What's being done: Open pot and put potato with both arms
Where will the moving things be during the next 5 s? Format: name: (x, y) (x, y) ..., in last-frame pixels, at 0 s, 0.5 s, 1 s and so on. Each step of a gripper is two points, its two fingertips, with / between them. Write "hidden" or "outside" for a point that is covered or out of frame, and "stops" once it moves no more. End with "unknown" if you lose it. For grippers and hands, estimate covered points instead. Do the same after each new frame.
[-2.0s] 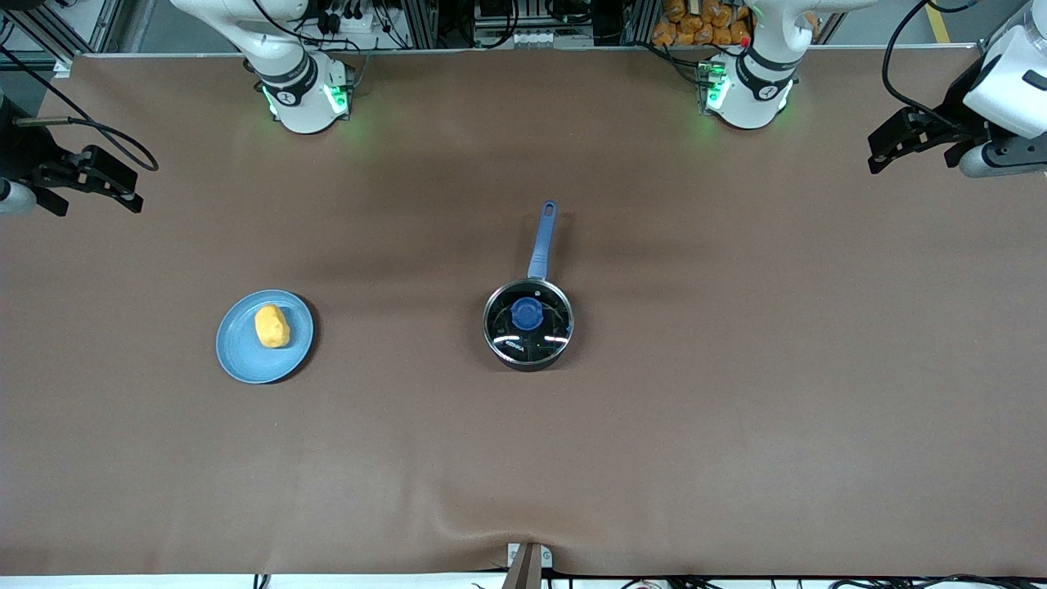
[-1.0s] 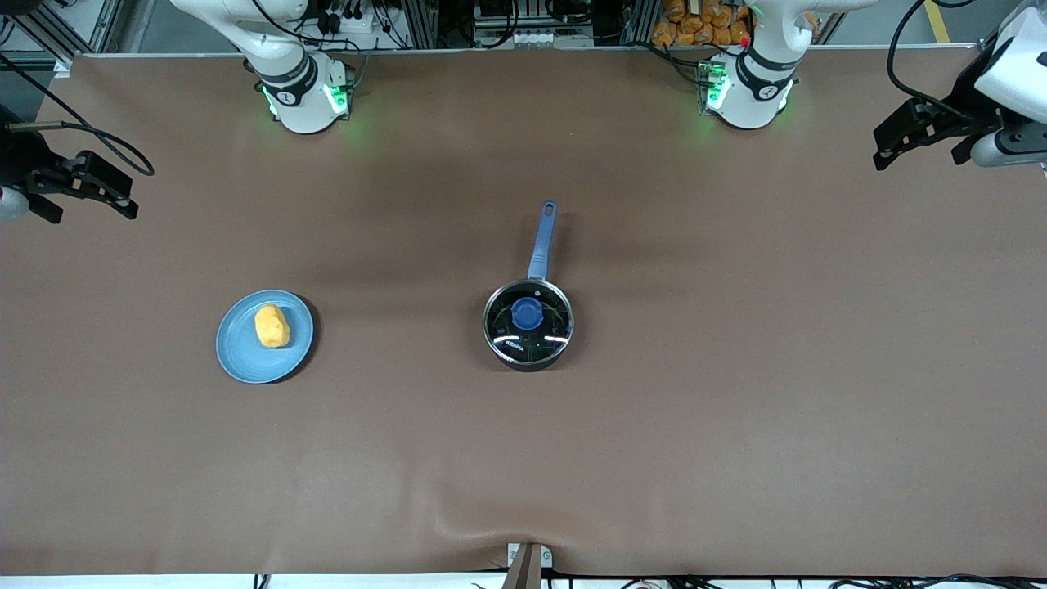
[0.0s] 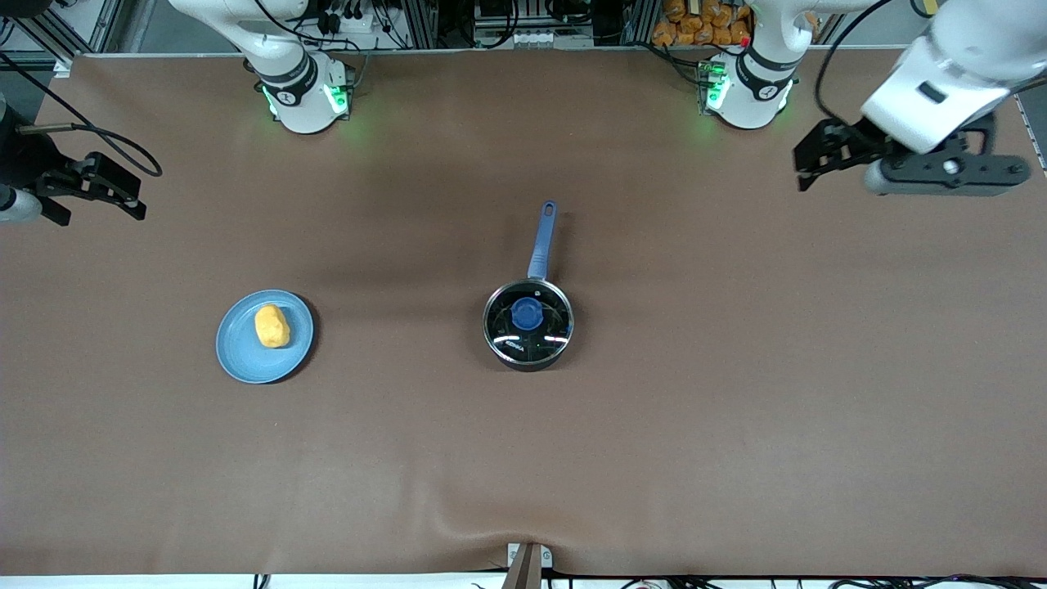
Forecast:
glass lid with blue knob: (528, 322) (528, 322) (528, 322) (528, 322) (528, 322) (528, 322) (528, 322) (528, 322) (550, 309) (593, 283) (697, 253)
yellow potato: (272, 326) (272, 326) (272, 326) (272, 326) (272, 327) (273, 328) (272, 331) (272, 334) (271, 334) (268, 334) (252, 334)
robot's left gripper: (804, 185)/(877, 188) (666, 236)/(732, 238) (545, 281)/(602, 281) (508, 299)/(559, 296) (506, 313)/(554, 308) (509, 320)/(556, 315) (506, 321)/(551, 316) (511, 321)/(541, 318) (513, 314)/(546, 311) (570, 275)/(609, 272) (669, 243)/(711, 241)
robot's right gripper: (72, 220)/(141, 214) (73, 221)/(142, 215) (103, 225)/(168, 218) (169, 275)/(224, 268) (210, 315)/(257, 305) (227, 338)/(270, 320) (236, 344)/(276, 324) (246, 338)/(284, 320) (250, 334)/(286, 318) (258, 328)/(279, 319) (233, 331)/(256, 323)

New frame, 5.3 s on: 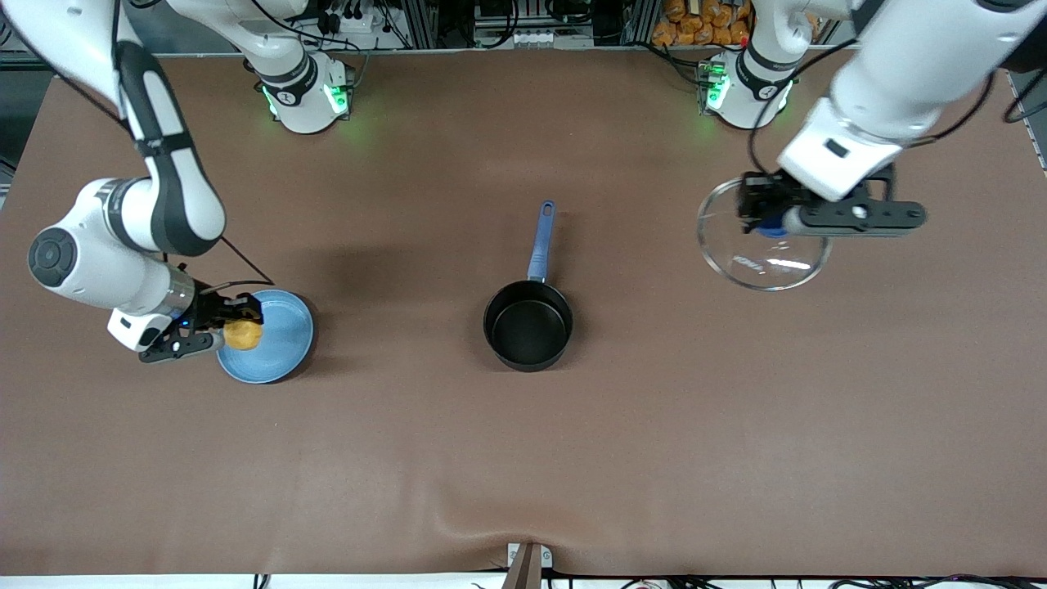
glass lid with blue knob: (764, 234) (786, 259) (808, 284) (829, 308) (813, 317) (805, 323) stops
yellow potato: (240, 334) (322, 324) (404, 315) (484, 306) (515, 319) (525, 331) (523, 336) stops
robot's left gripper: (748, 228)/(790, 229) (814, 242)/(852, 244) (849, 280)/(883, 282) (820, 307)/(850, 309) (803, 317)/(831, 319) (797, 322)/(824, 325) (798, 322)/(824, 326) (803, 334)/(845, 341) (836, 322)/(885, 326) (870, 280)/(926, 278) (859, 241)/(924, 239)
robot's right gripper: (237, 325)/(261, 319) (290, 309)/(317, 307) (394, 291)/(423, 292) (470, 296)/(498, 295) (508, 307)/(536, 305) (513, 325)/(539, 323) (509, 326)/(534, 326) (510, 328)/(534, 327) (505, 327)/(541, 327) (506, 332)/(541, 333) (466, 312)/(508, 315)

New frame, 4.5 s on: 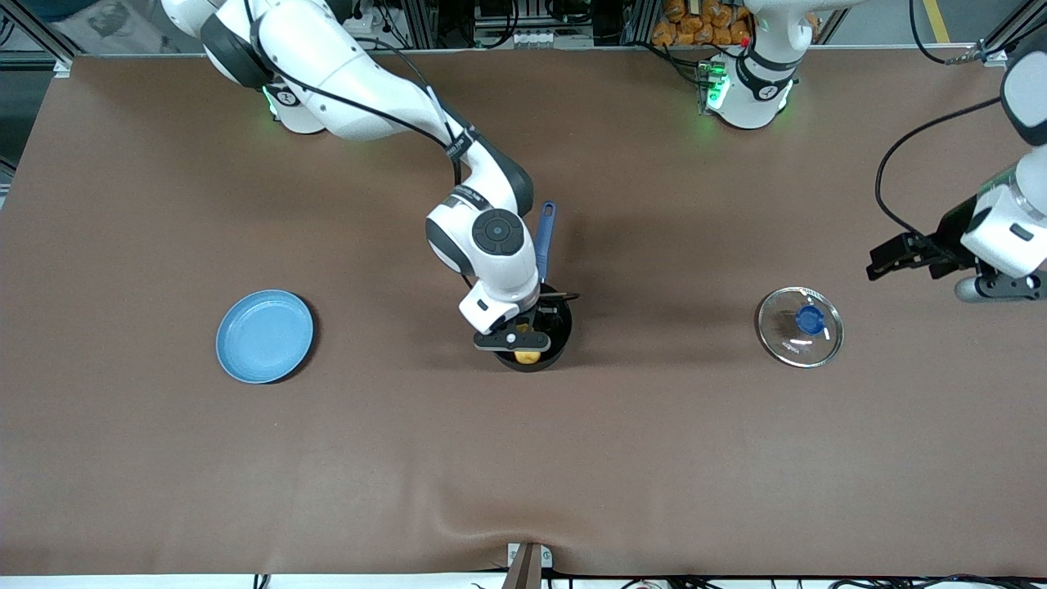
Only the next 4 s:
robot's left gripper: (871, 277)/(928, 275) (860, 240)/(925, 237) (877, 216)/(944, 212) (875, 215)/(942, 211) (874, 216)/(941, 212) (872, 216)/(939, 213) (871, 218)/(937, 215) (876, 213)/(943, 210) (883, 202)/(953, 199)
robot's right gripper: (505, 332)/(541, 333) (460, 310)/(503, 312) (300, 246)/(364, 249) (152, 197)/(224, 199) (64, 209)/(132, 208) (78, 214)/(143, 212) (84, 217)/(146, 216) (86, 204)/(149, 201) (73, 208)/(137, 207)

